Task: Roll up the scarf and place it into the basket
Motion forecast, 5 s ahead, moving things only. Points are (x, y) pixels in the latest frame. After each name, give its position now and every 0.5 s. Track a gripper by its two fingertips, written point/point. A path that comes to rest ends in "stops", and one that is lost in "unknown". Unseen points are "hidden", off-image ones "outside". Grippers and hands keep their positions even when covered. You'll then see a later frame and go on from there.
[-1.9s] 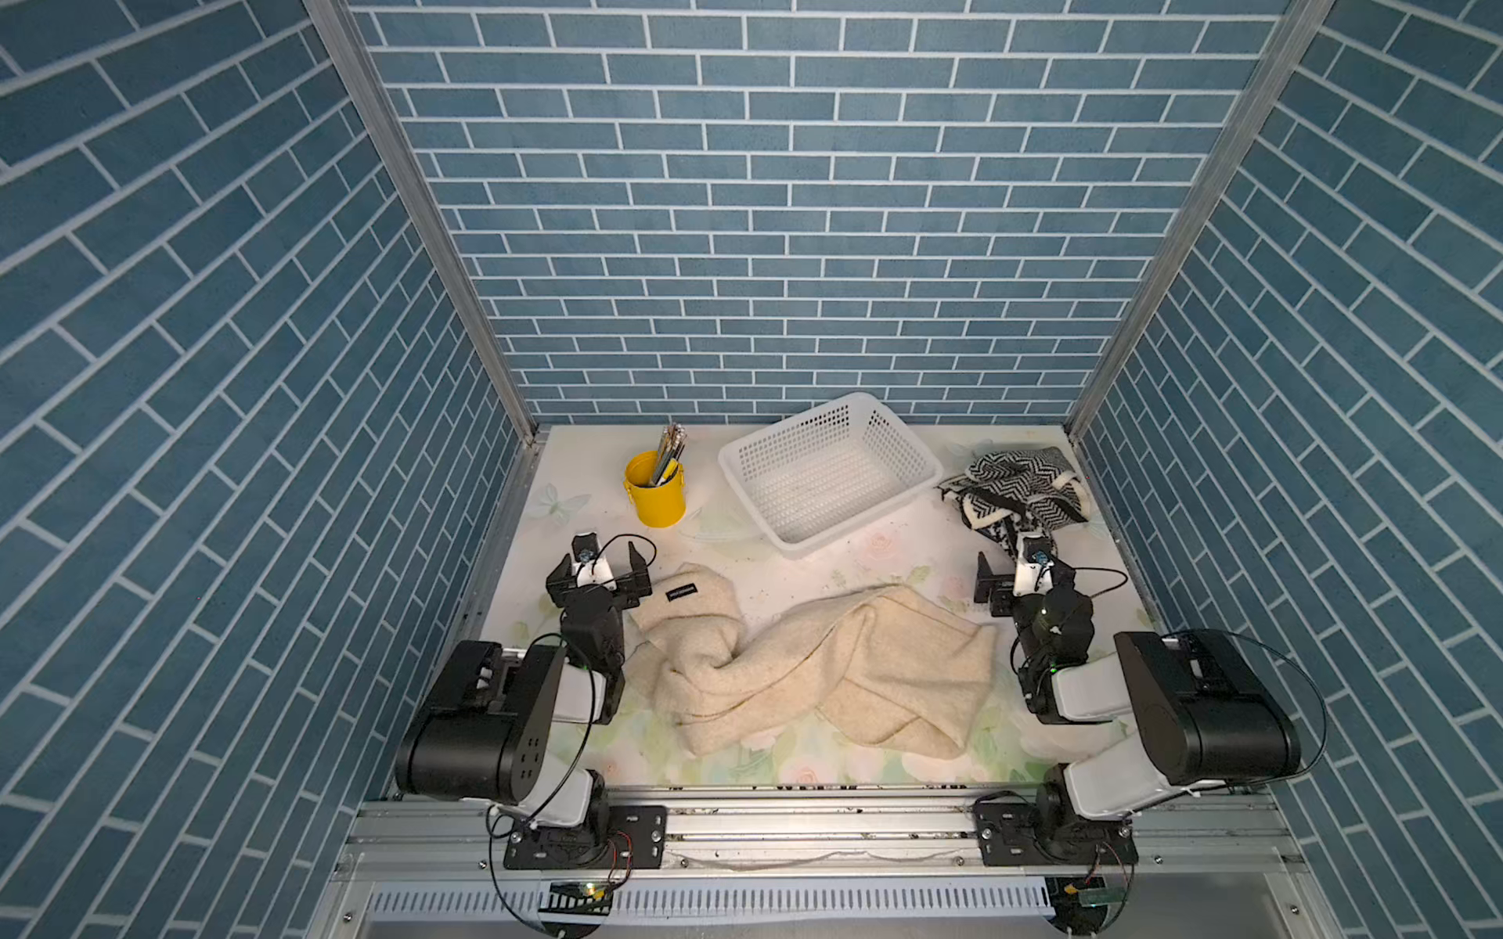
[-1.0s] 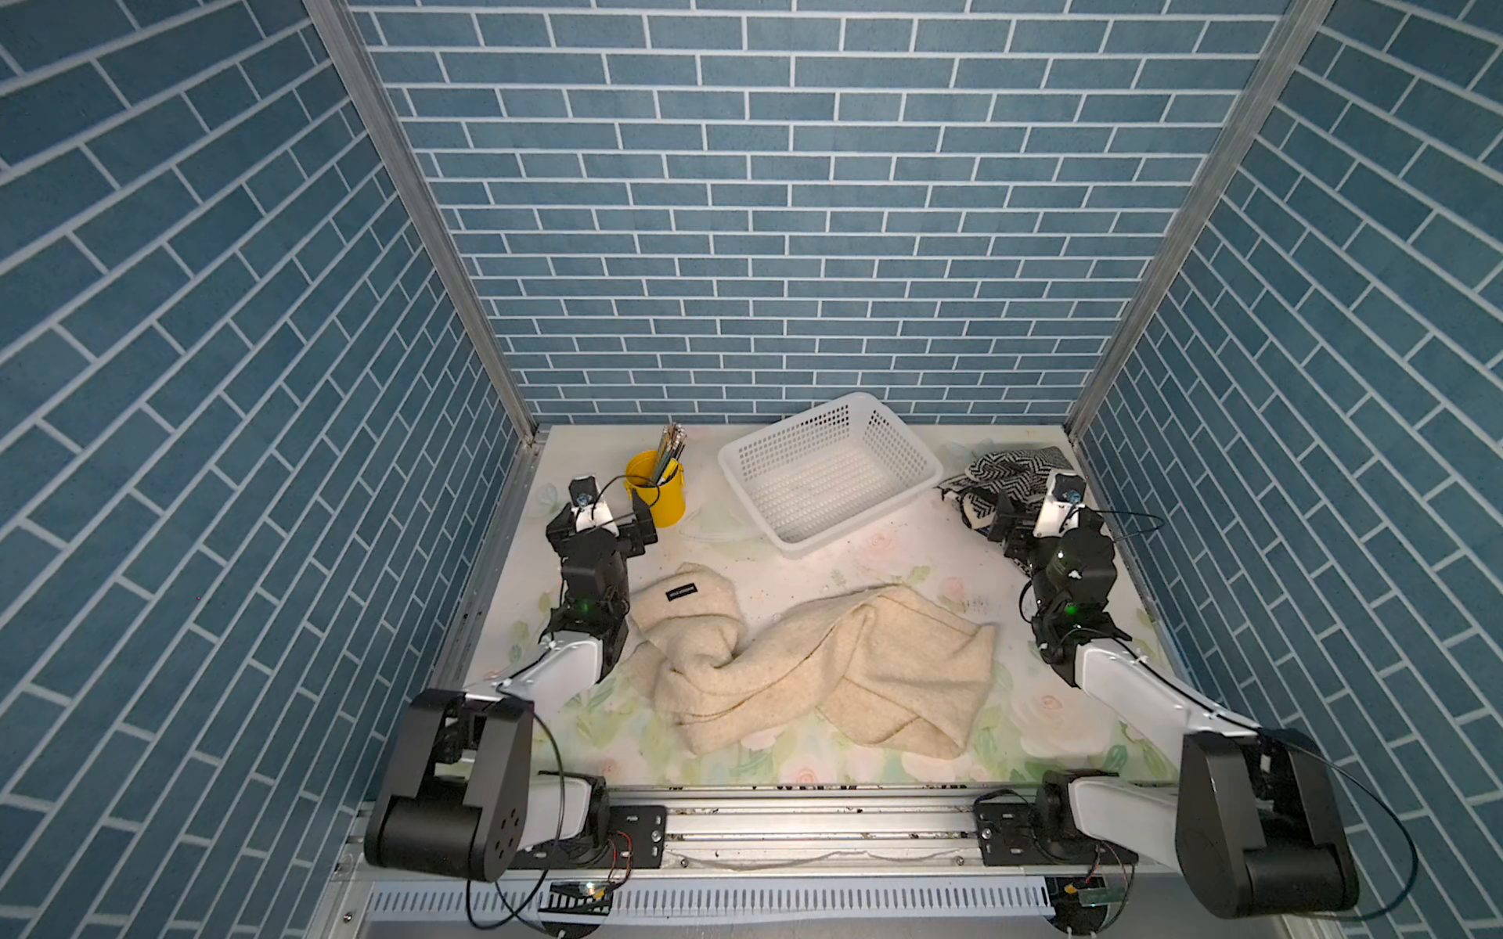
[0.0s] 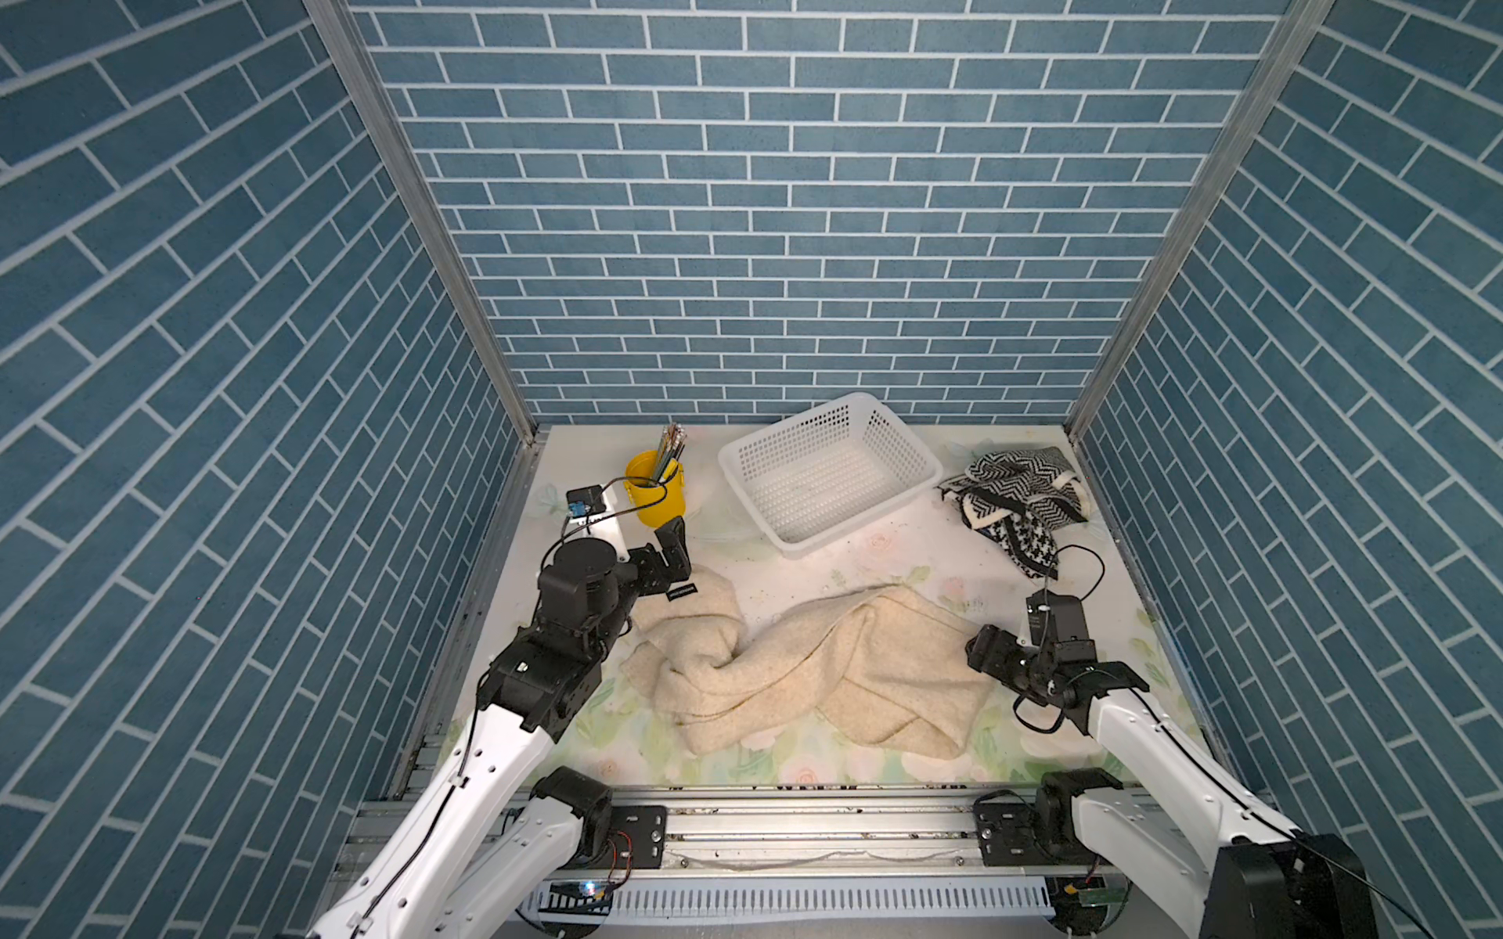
beige scarf: (815, 667) (832, 650) (842, 649) (846, 656) (848, 657) (810, 614) (773, 592) (755, 600) (747, 612) (748, 620) (749, 627)
robot's left gripper: (620, 532)/(683, 521) (635, 534)/(696, 525) (652, 543)/(709, 531) (681, 644)/(726, 615) (696, 658)/(706, 649) (620, 572)/(621, 570) (540, 531)/(542, 530) (537, 562)/(574, 532) (517, 531)/(573, 489) (546, 524)/(597, 485) (572, 538)/(622, 504)
robot's right gripper: (969, 649)/(1007, 670) (1036, 555)/(1037, 556) (1093, 547)/(1094, 547) (1123, 551)/(1125, 551) (1117, 552)/(1118, 552) (1036, 526)/(1037, 526) (961, 504)/(962, 504) (967, 530)/(968, 530) (935, 486)/(936, 486) (983, 578)/(1042, 581) (970, 619)/(1010, 628)

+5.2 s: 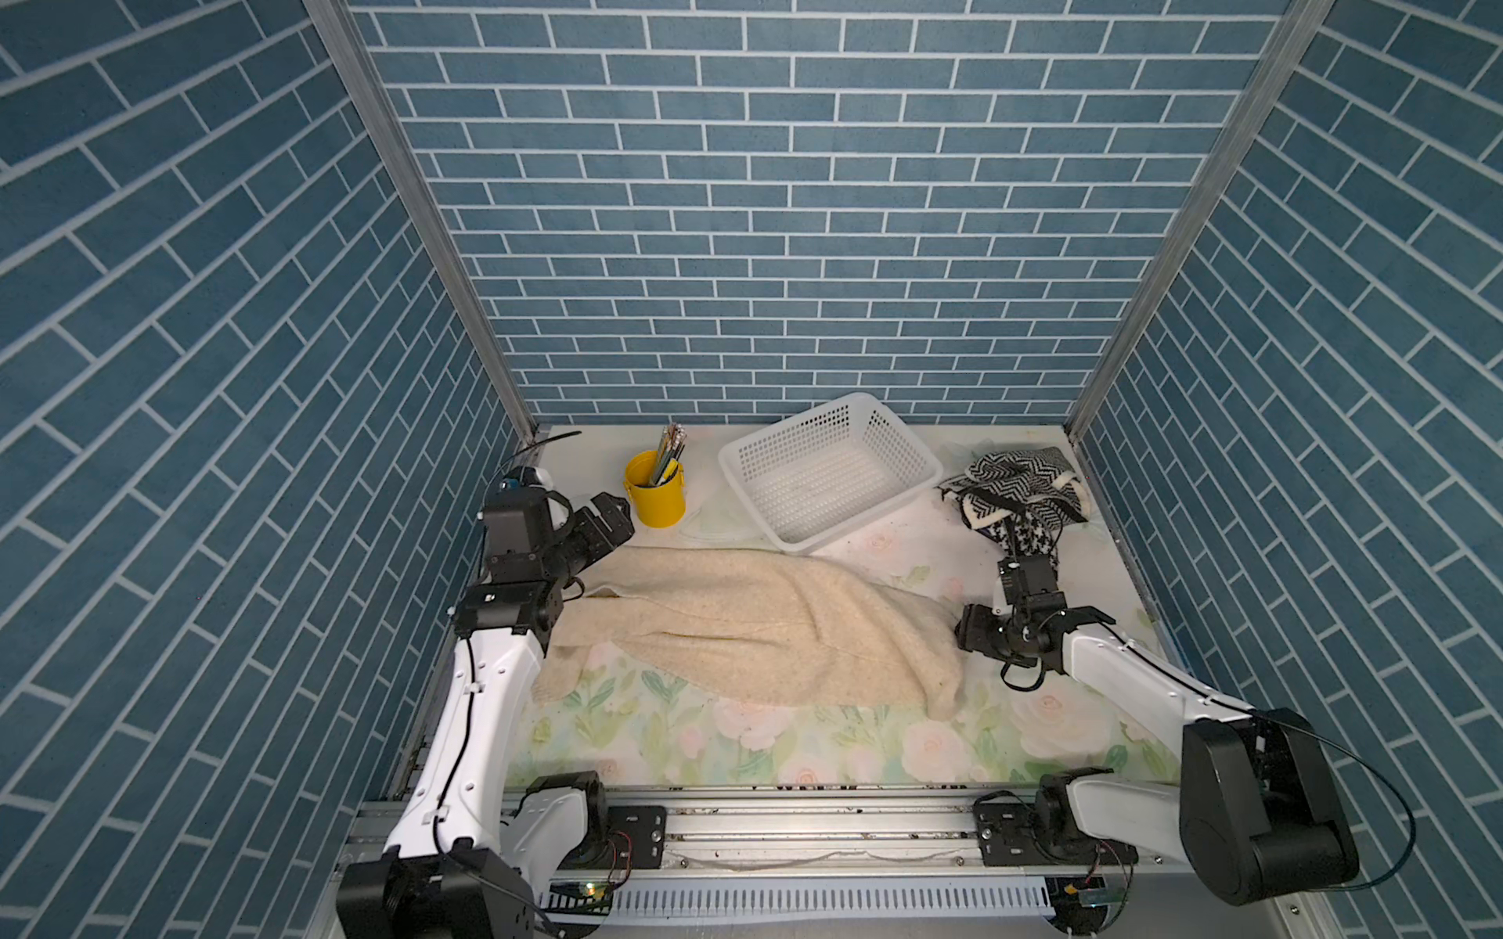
beige scarf: (749, 627) (764, 614) (780, 601) (774, 608) stops
robot's left gripper: (578, 534)/(627, 503) (581, 533)/(629, 502) (578, 531)/(627, 501) (618, 594)/(666, 565) (597, 620)/(638, 578) (608, 703)/(633, 670) (581, 721)/(615, 678) (564, 666)/(565, 665) (503, 678)/(538, 622) (550, 636)/(588, 595) (565, 610)/(607, 566)
robot's right gripper: (956, 632)/(990, 642) (961, 596)/(962, 597) (992, 525)/(1038, 534) (950, 606)/(989, 608) (932, 594)/(942, 594) (882, 574)/(895, 571) (866, 586)/(877, 583) (867, 585)/(877, 581) (866, 585)/(880, 581) (891, 604)/(893, 603) (937, 611)/(937, 611)

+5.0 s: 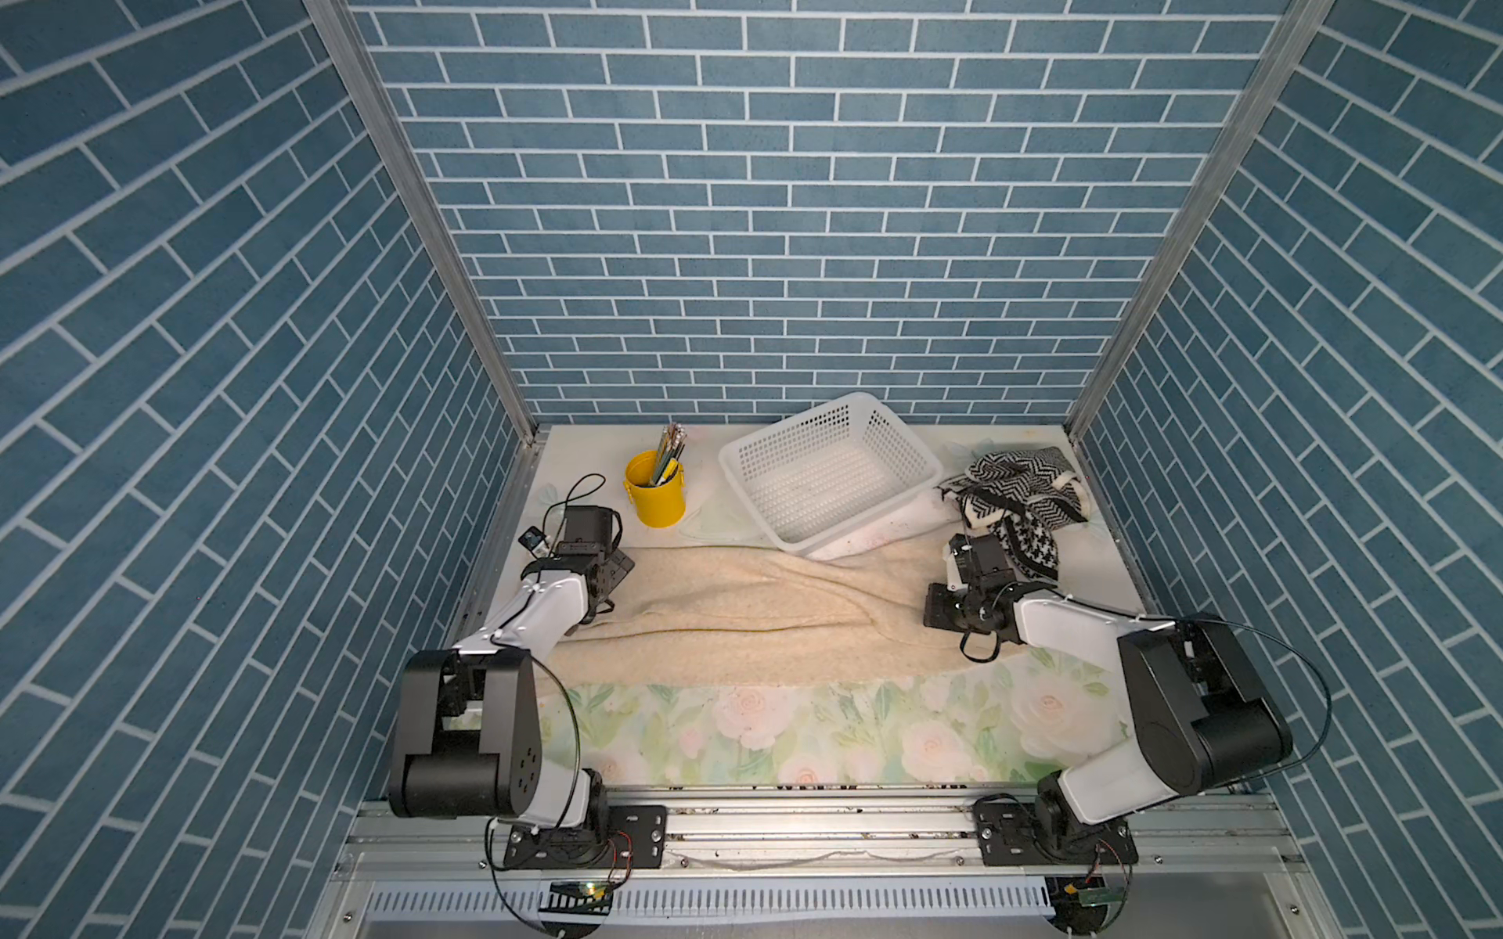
beige scarf: (775, 613) (783, 615) (784, 615) (786, 616) (796, 618) (822, 623) stops
robot's left gripper: (565, 610)/(607, 566) (517, 610)/(554, 558) (481, 627)/(513, 571) (505, 626)/(534, 571) (503, 625)/(534, 571) (509, 621)/(540, 567) (524, 618)/(555, 565) (526, 622)/(558, 570) (525, 628)/(558, 576) (533, 631)/(580, 591) (567, 654)/(607, 635)
robot's right gripper: (937, 611)/(937, 611) (859, 557)/(882, 550) (657, 595)/(677, 567) (675, 603)/(679, 596) (725, 589)/(726, 588) (863, 586)/(884, 573) (731, 624)/(750, 593) (698, 646)/(713, 614) (713, 625)/(714, 624) (806, 585)/(807, 584) (841, 582)/(842, 581)

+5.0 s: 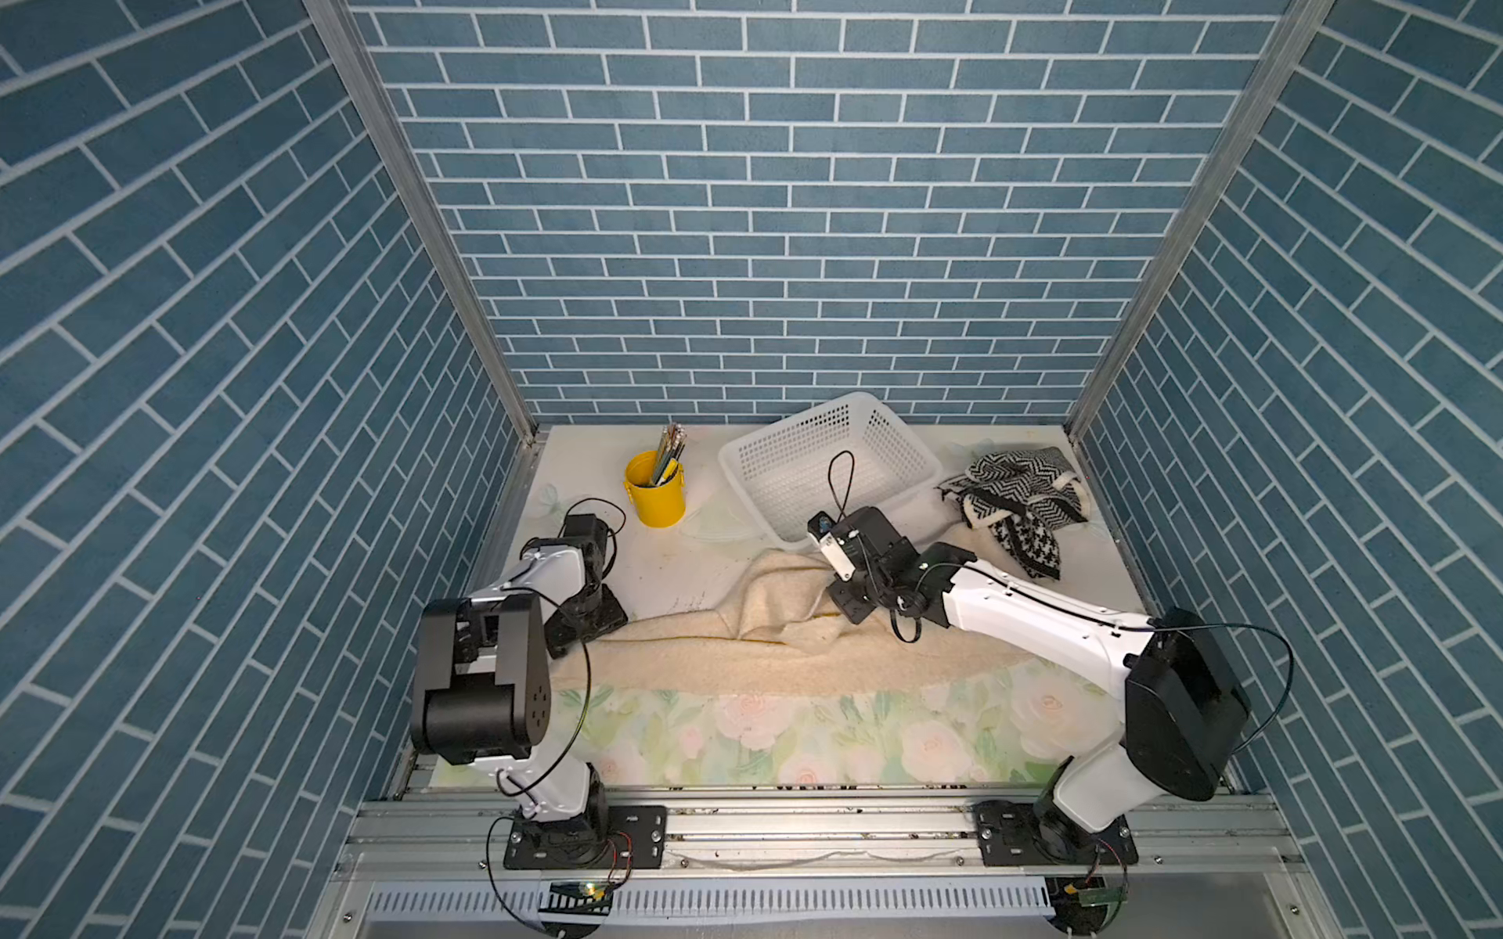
robot's left gripper: (567, 654)/(607, 634) (587, 597)/(590, 596) (519, 624)/(575, 594) (525, 638)/(578, 604) (530, 609)/(578, 579) (560, 589)/(562, 588) (527, 609)/(575, 573) (524, 645)/(571, 603) (517, 643)/(551, 601) (519, 627)/(532, 607) (537, 626)/(559, 588)
robot's right gripper: (841, 582)/(842, 581) (842, 579)/(844, 579) (845, 578)/(845, 577) (844, 578)/(845, 577) (848, 577)/(849, 576) (868, 561)/(869, 561) (911, 519)/(913, 518) (906, 523)/(907, 523) stops

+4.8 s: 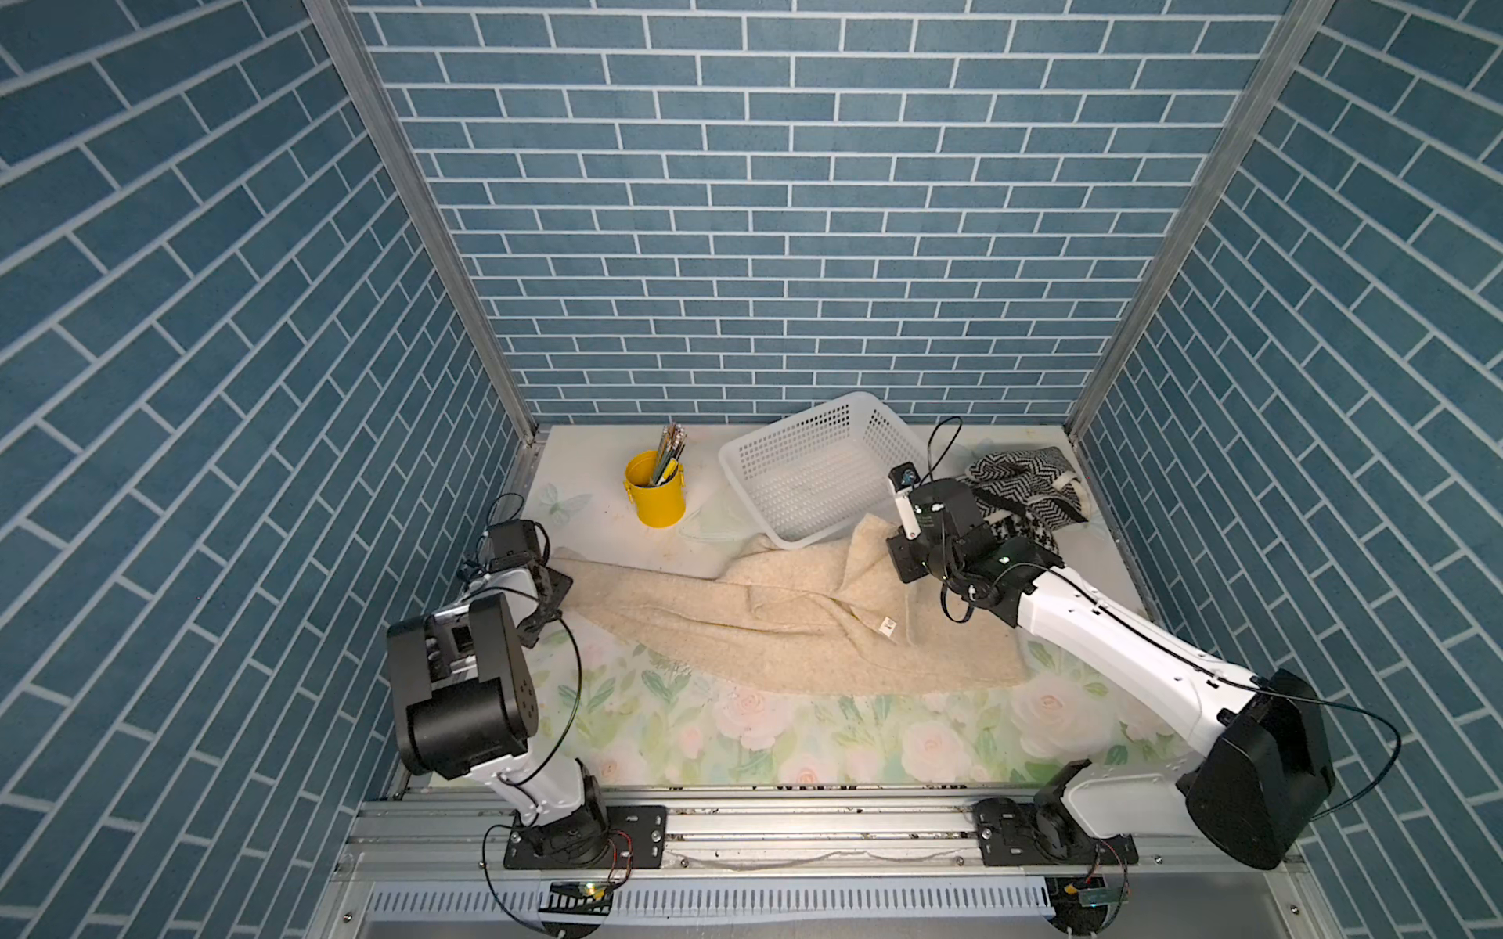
robot's left gripper: (529, 629)/(553, 591) (545, 610)/(546, 606) (562, 616)/(563, 616) (584, 613)/(600, 575) (595, 598)/(599, 587) (588, 549)/(591, 542) (602, 504)/(604, 500) (569, 546)/(594, 508) (579, 584)/(579, 583) (575, 608)/(575, 607) (506, 647)/(507, 646)
robot's right gripper: (903, 531)/(904, 530) (905, 531)/(906, 530) (909, 528)/(910, 528) (907, 532)/(908, 531) (907, 534)/(909, 533) (907, 534)/(909, 533) (908, 535)/(909, 534) (910, 536)/(911, 535) (913, 532)/(914, 532) (915, 531)/(916, 531) (948, 473)/(950, 472)

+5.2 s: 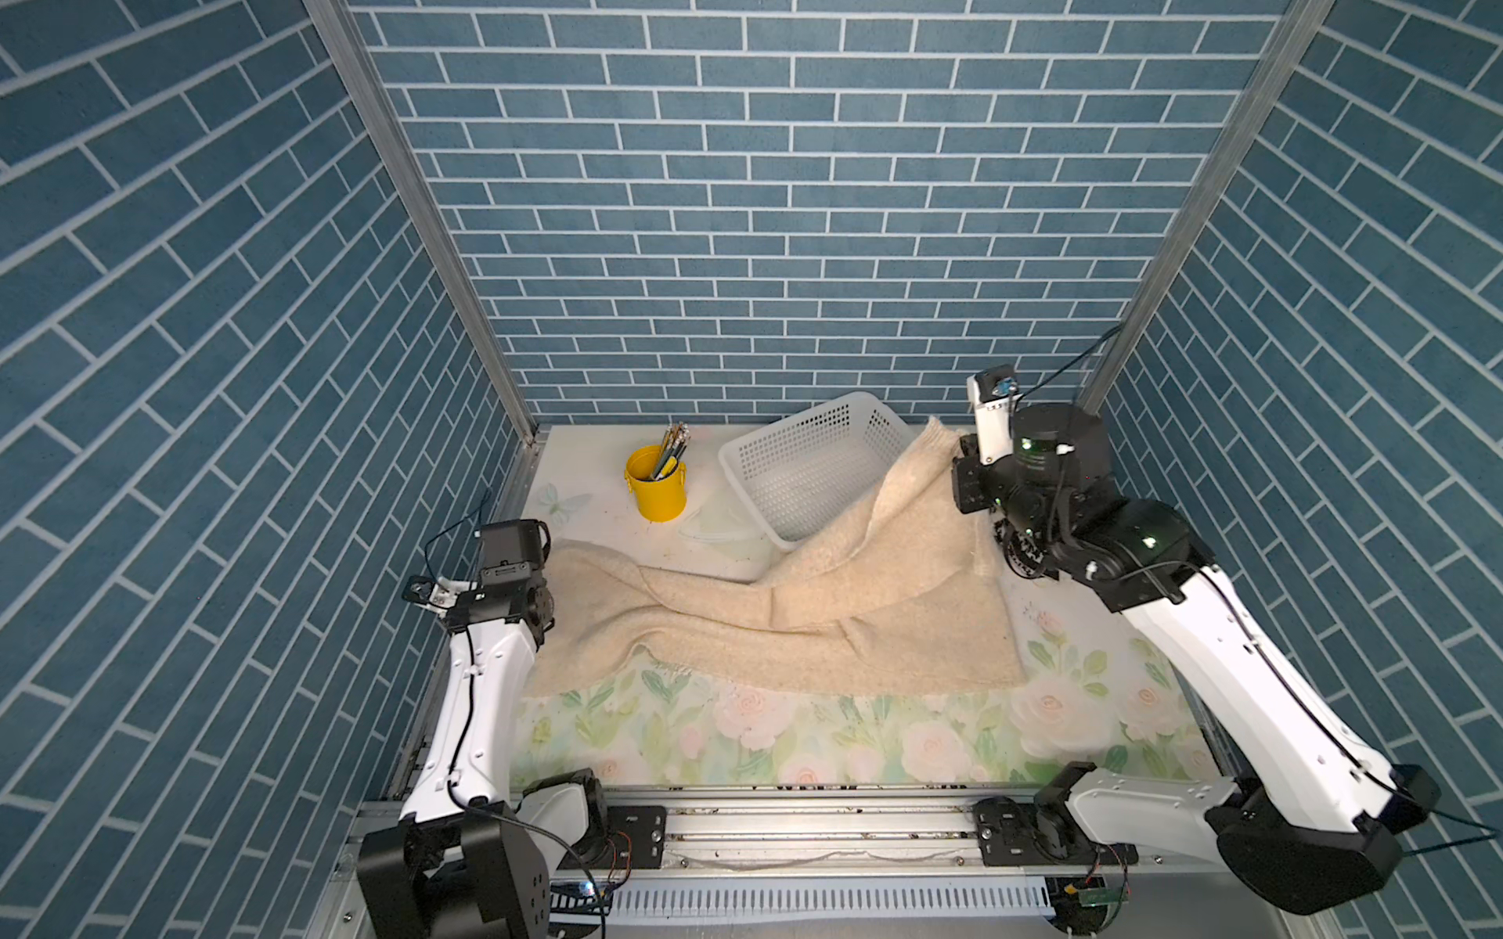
beige scarf: (801, 596) (854, 561) (822, 603) (791, 599) (773, 608) (761, 617) (759, 620) (763, 612) (770, 599) (747, 582) (709, 596)
robot's left gripper: (498, 611)/(498, 610) (607, 564)/(607, 564) (585, 588)/(585, 587) (568, 578)/(569, 577) (705, 500)/(751, 490) (849, 484)/(884, 506) (872, 508)/(886, 538) (890, 484)/(890, 485) (906, 435)/(907, 436) (653, 378)/(654, 378) (565, 400)/(566, 400)
robot's right gripper: (967, 436)/(969, 435) (1170, 289)/(1173, 289) (1117, 323)/(1120, 323) (965, 411)/(967, 411) (915, 439)/(917, 438) (904, 491)/(905, 490) (897, 506)/(898, 505) (889, 531)/(911, 511) (921, 554)/(974, 533) (964, 536)/(1026, 531) (961, 587)/(1015, 588)

